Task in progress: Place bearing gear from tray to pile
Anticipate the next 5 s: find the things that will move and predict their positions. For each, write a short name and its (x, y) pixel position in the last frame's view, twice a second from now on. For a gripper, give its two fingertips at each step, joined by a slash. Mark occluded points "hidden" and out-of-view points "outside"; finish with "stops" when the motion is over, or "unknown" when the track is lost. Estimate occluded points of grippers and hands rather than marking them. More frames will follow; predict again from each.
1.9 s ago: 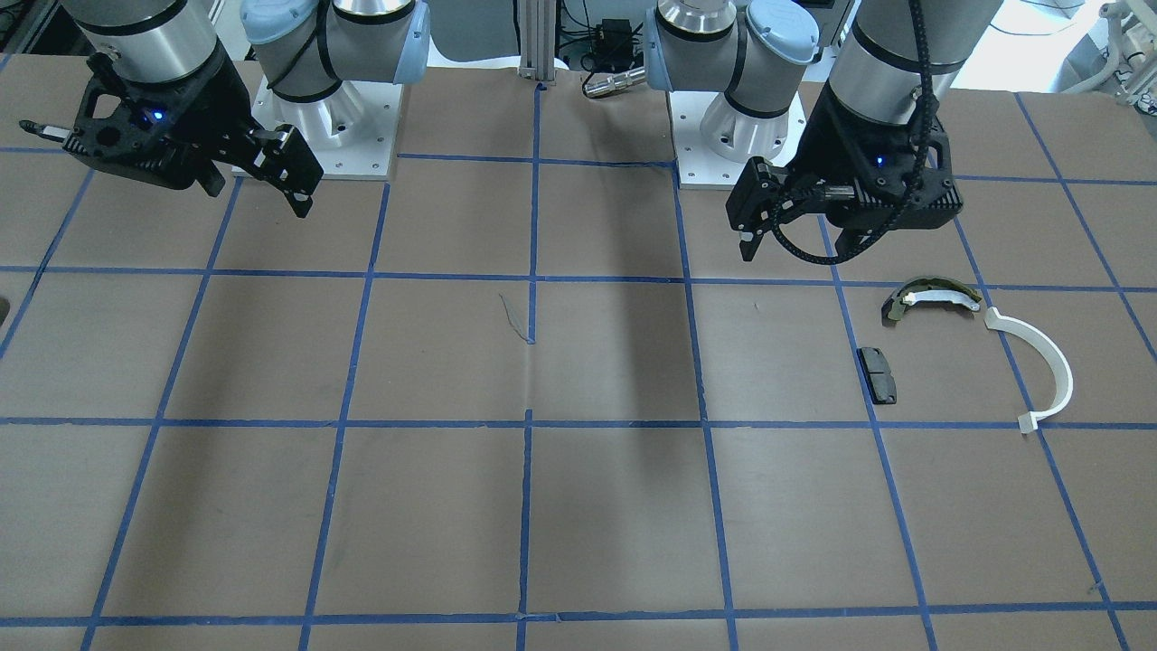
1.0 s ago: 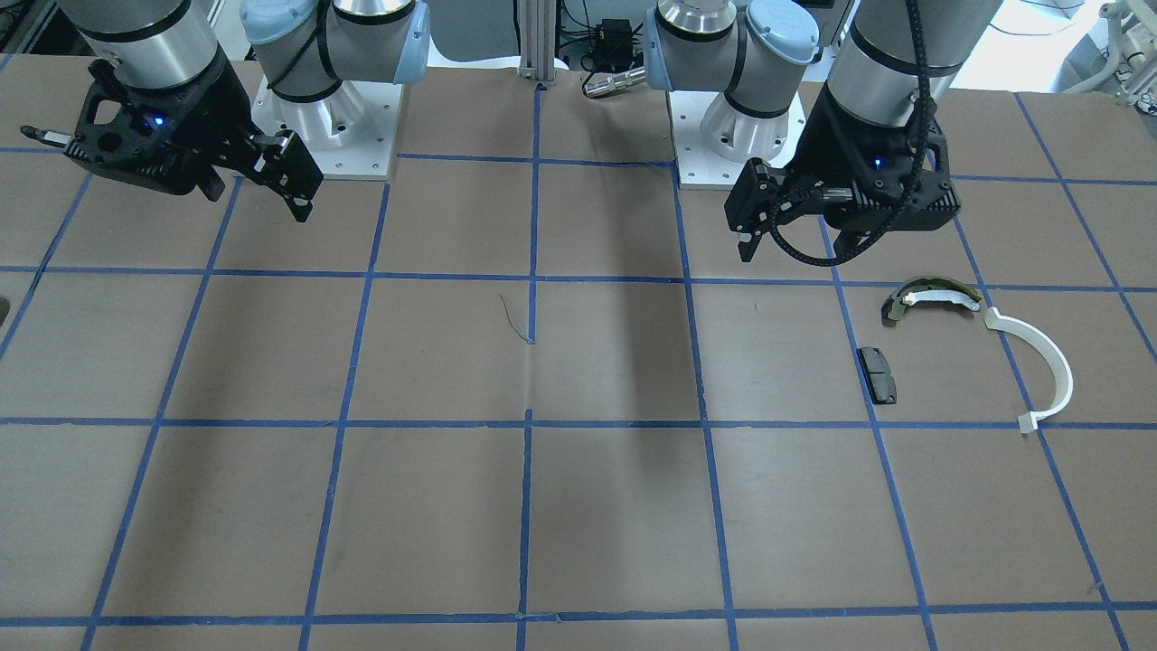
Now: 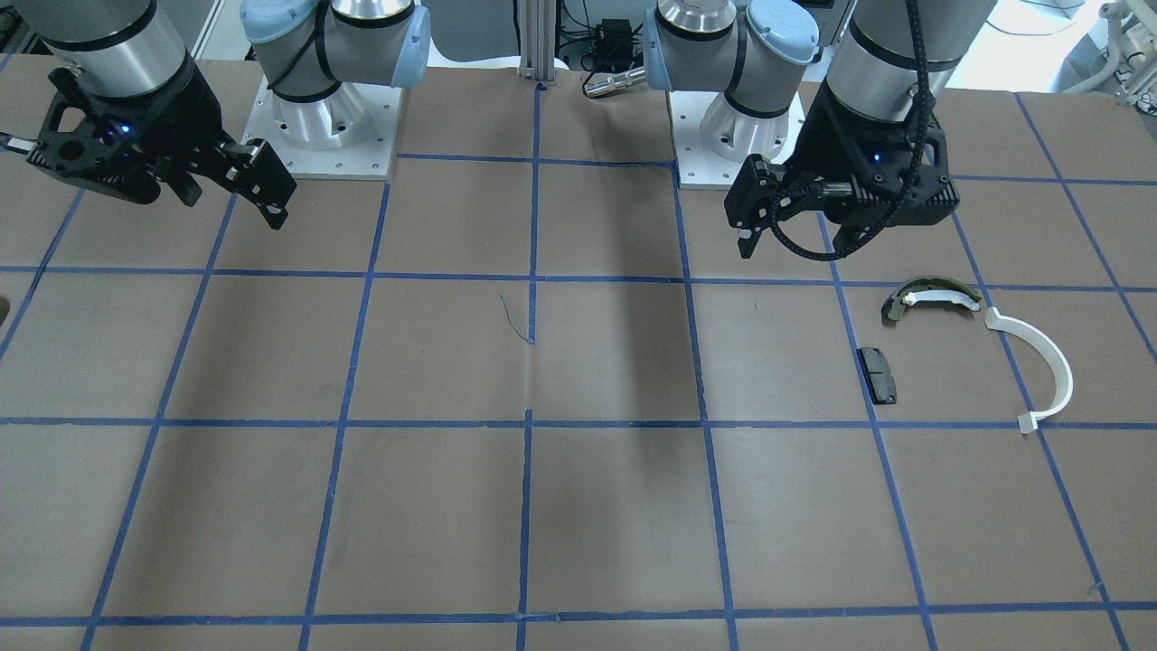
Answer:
robot's right gripper: (279, 223)/(200, 201) (194, 224)/(112, 205) (25, 218)/outside outside outside outside outside outside outside outside outside

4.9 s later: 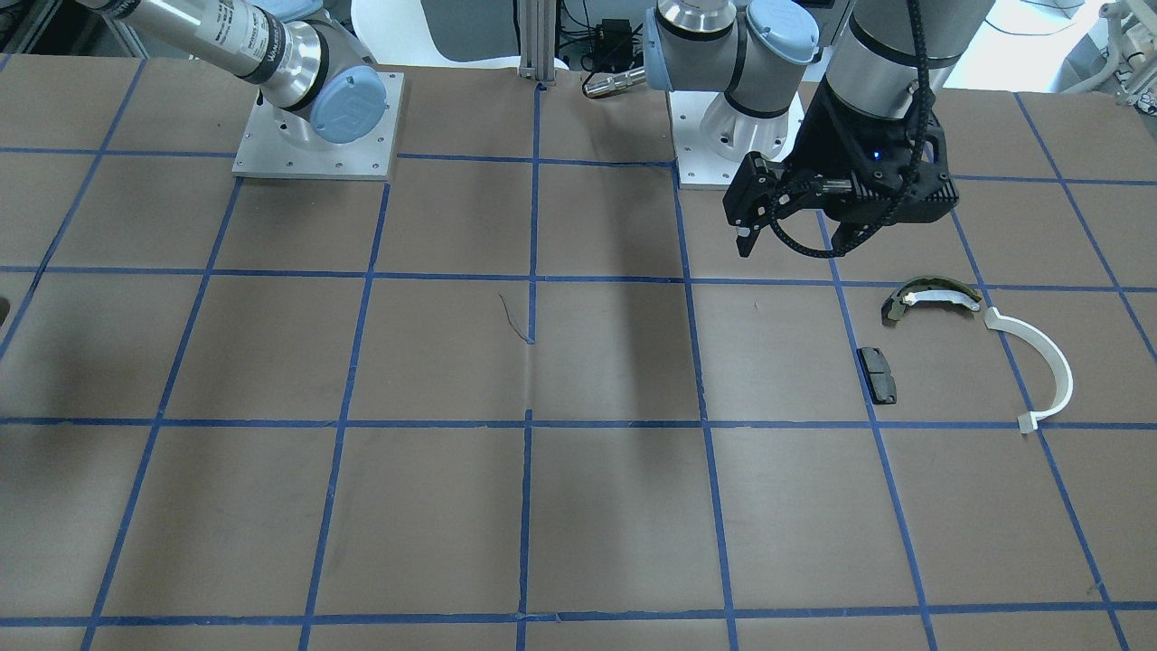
robot's left gripper: (831, 252)/(745, 252) (831, 252)/(745, 252) (832, 251)/(745, 251) (831, 251)/(745, 251) (830, 254)/(744, 254) (831, 254)/(744, 254) (831, 254)/(745, 254) (831, 253)/(745, 253) (831, 253)/(745, 253) (818, 261)/(733, 262) (678, 313)/(602, 311)
robot's right gripper: outside outside outside (161, 429)/(141, 426) (399, 448)/(380, 443) (523, 431)/(506, 426) (540, 401)/(524, 396) (554, 385)/(538, 381) (565, 386)/(523, 376) (472, 392)/(404, 377) (274, 380)/(204, 363)

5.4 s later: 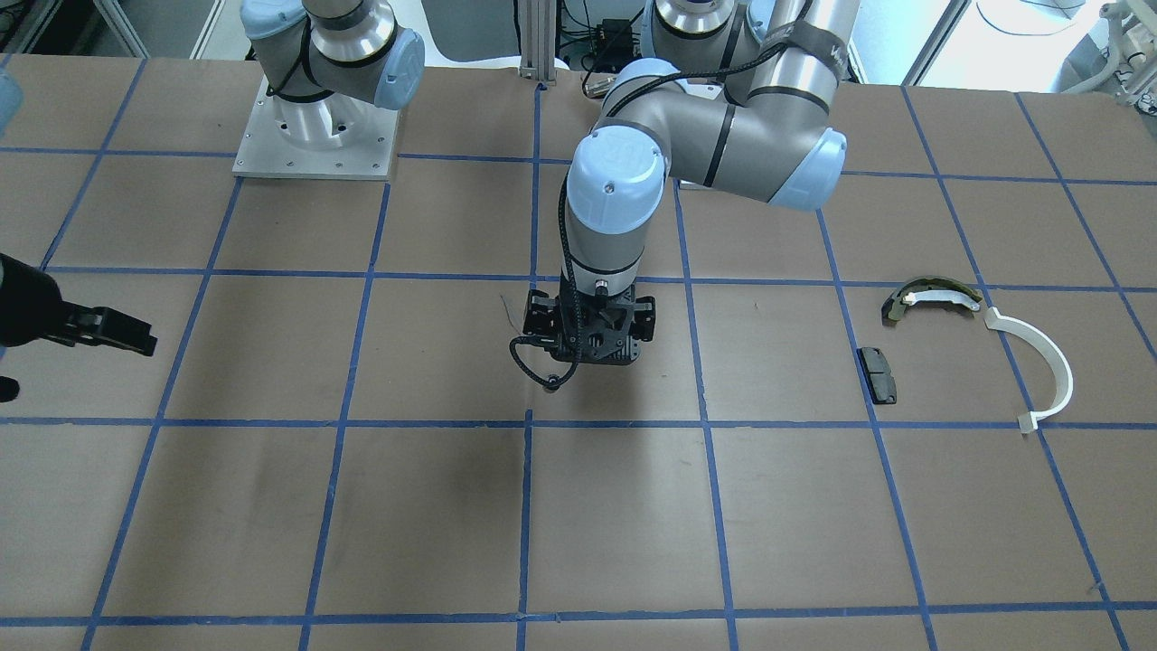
small black bearing gear: (551, 382) hidden hidden hidden hidden hidden hidden hidden hidden hidden (918, 362)
robot's left gripper: (619, 349)/(551, 345) (586, 371)/(522, 370) (576, 381)/(514, 381) (566, 384)/(528, 384) (556, 383)/(540, 383) (561, 369)/(544, 369) (664, 338)/(646, 341) (833, 328)/(815, 330) (935, 338)/(918, 339) (943, 354)/(927, 354) (963, 352)/(918, 352)
robot's right gripper: (152, 348)/(79, 339) (5, 294)/outside outside outside outside outside outside outside outside outside outside

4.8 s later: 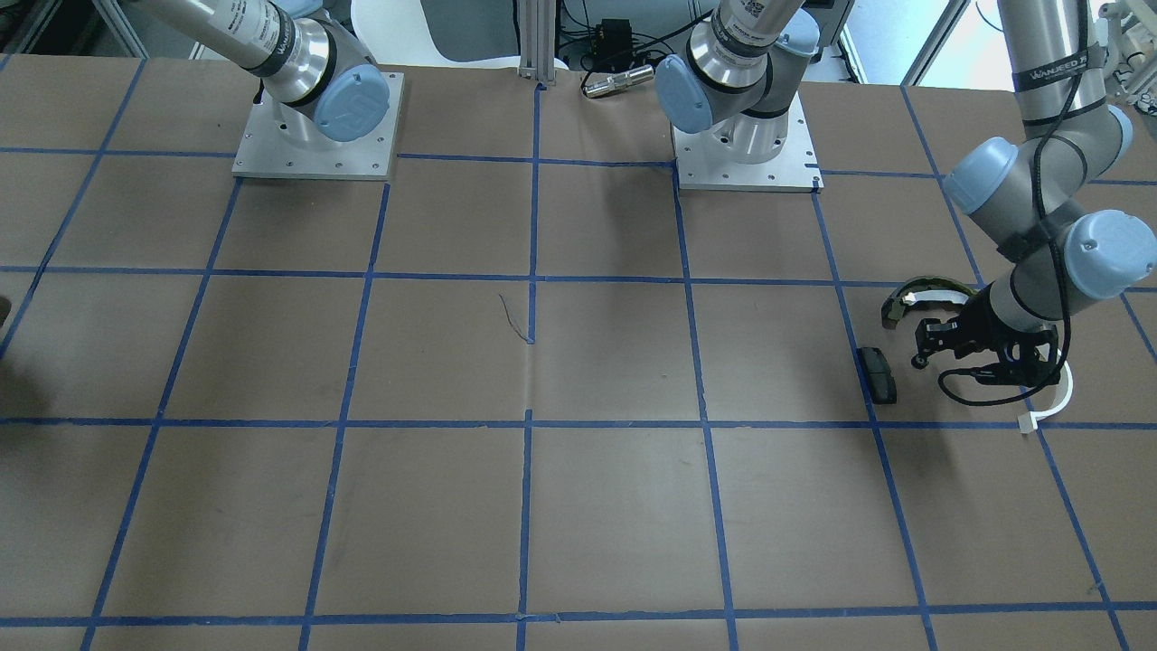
robot's left gripper: (949, 354)/(923, 354) (966, 342)/(902, 341) (909, 296)/(831, 303) (833, 255)/(745, 257) (826, 252)/(738, 252) (828, 253)/(740, 253) (829, 252)/(741, 252) (828, 252)/(740, 252) (828, 253)/(740, 253) (825, 255)/(738, 255) (758, 273)/(676, 276)
robot's right gripper: outside outside (171, 374)/(154, 372) (366, 380)/(349, 377) (491, 365)/(476, 361) (545, 345)/(531, 341) (570, 346)/(556, 342) (575, 356)/(541, 344) (503, 369)/(445, 350) (371, 304)/(301, 290) (287, 243)/(205, 226)

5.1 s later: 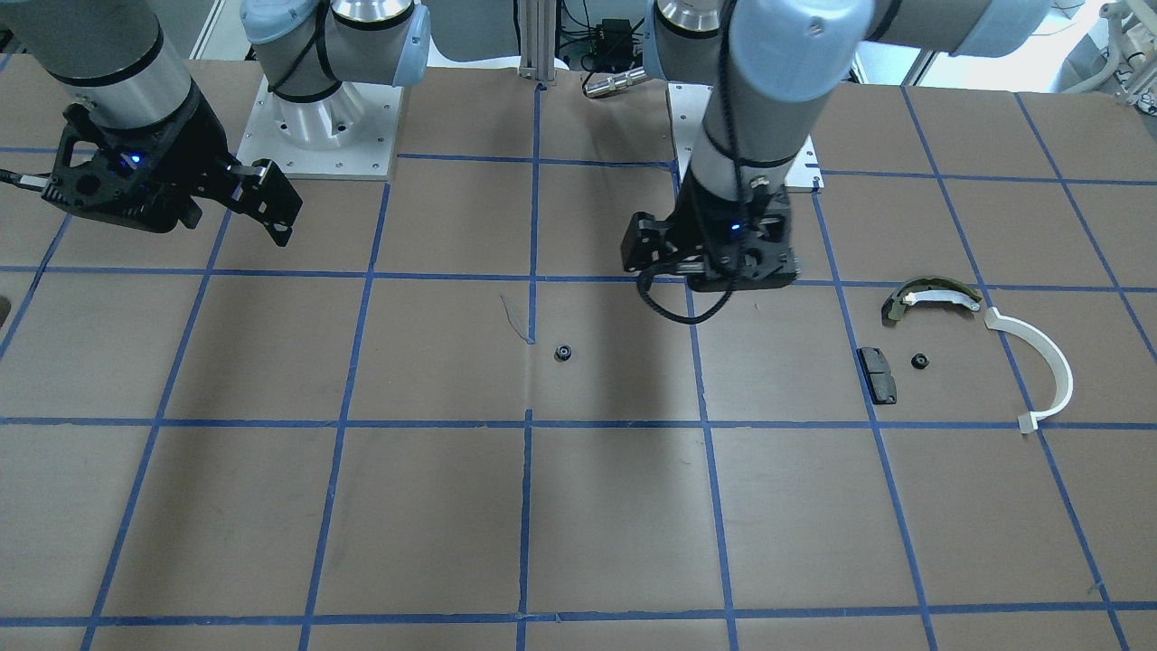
small black bearing gear: (562, 353) hidden hidden hidden hidden hidden hidden hidden hidden hidden (936, 360)
robot's left gripper: (733, 279)/(653, 283) (630, 311)/(565, 317) (602, 340)/(541, 344) (593, 353)/(534, 357) (579, 356)/(548, 358) (576, 348)/(556, 349) (673, 339)/(652, 341) (850, 352)/(829, 353) (933, 358)/(914, 357) (949, 360)/(931, 360) (972, 362)/(923, 360)
robot's right gripper: (285, 240)/(202, 223) (309, 236)/(225, 224) (337, 233)/(252, 224) (337, 234)/(252, 225) (337, 234)/(253, 223) (337, 233)/(254, 223) (337, 234)/(253, 223) (322, 242)/(237, 230) (316, 243)/(231, 232) stops

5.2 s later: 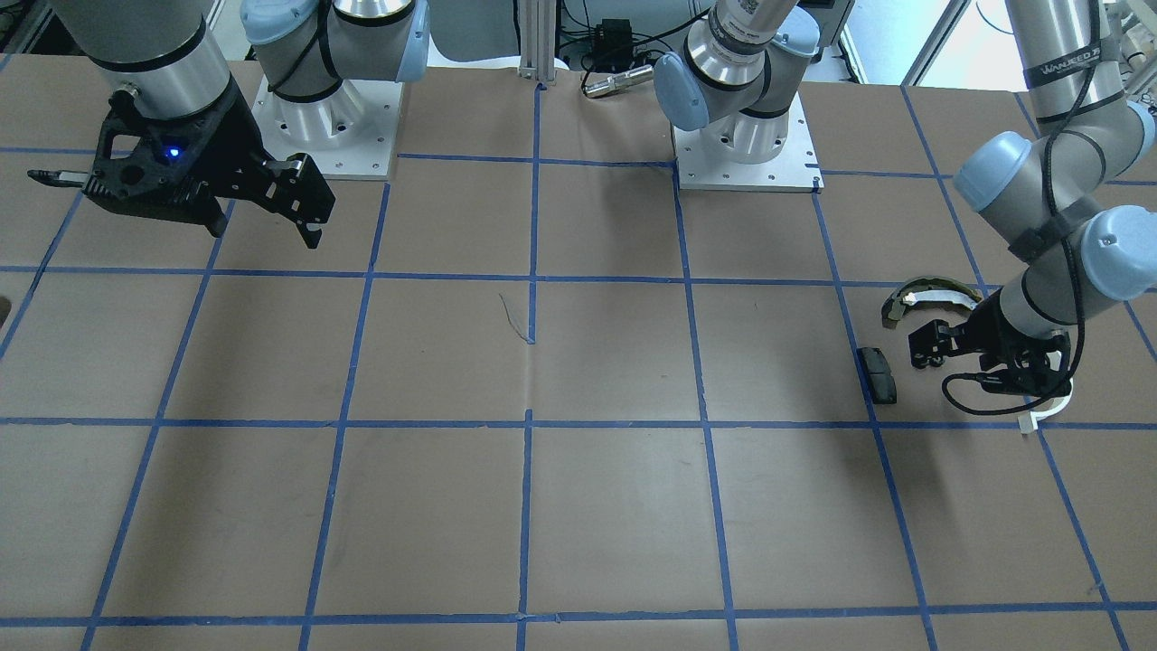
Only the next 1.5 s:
robot's left gripper: (976, 365)/(913, 361) (912, 350)/(837, 351) (825, 302)/(740, 302) (814, 277)/(726, 277)

